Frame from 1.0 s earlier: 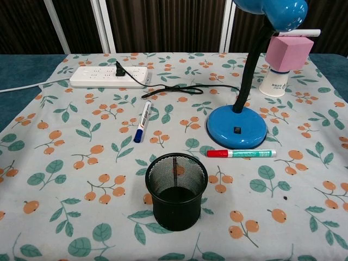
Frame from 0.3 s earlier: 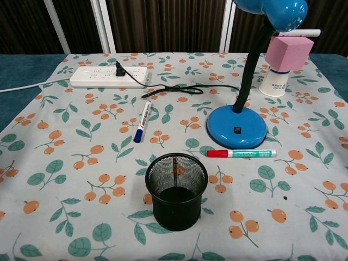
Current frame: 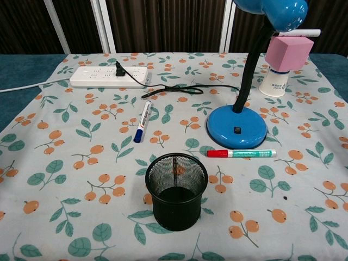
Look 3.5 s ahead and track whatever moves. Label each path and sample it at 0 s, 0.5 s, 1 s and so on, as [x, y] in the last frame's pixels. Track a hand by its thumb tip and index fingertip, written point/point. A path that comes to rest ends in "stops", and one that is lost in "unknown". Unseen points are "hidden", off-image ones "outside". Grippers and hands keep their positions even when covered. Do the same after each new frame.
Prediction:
right robot hand: outside outside [323, 154]/[268, 113] [292, 159]/[243, 124] [285, 162]/[235, 130] [282, 163]/[234, 130] [286, 151]/[241, 118] [324, 120]/[296, 90]

